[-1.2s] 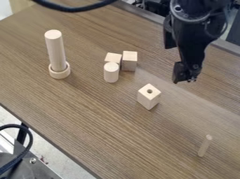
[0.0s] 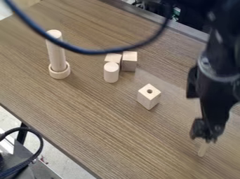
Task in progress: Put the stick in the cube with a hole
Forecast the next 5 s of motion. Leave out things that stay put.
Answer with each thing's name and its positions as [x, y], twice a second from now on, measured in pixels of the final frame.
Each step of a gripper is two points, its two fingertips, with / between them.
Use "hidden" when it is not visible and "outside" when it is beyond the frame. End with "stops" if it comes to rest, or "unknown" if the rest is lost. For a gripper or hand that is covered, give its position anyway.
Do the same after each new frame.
thin wooden stick: [205, 146] [205, 146] [205, 146] [204, 141] [195, 113] [176, 83] [159, 78] [153, 78] [152, 82] stops
black robot gripper: [190, 96]/[194, 137] [195, 109]/[197, 141] [199, 123]/[200, 146] [202, 130]/[201, 145] [190, 108]/[191, 116] [172, 78]/[174, 87] [155, 74]/[156, 82] [148, 73]/[150, 81] [148, 75]/[150, 83] stops

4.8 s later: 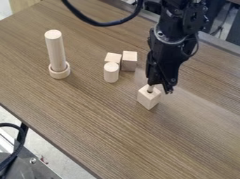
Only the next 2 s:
thin wooden stick: [153, 83] [152, 83] [148, 85] [148, 88] [148, 89]
black robot gripper: [149, 76]/[151, 84] [148, 76]/[150, 84] [144, 79]/[146, 87] [143, 81]/[146, 90] [143, 70]/[151, 96]

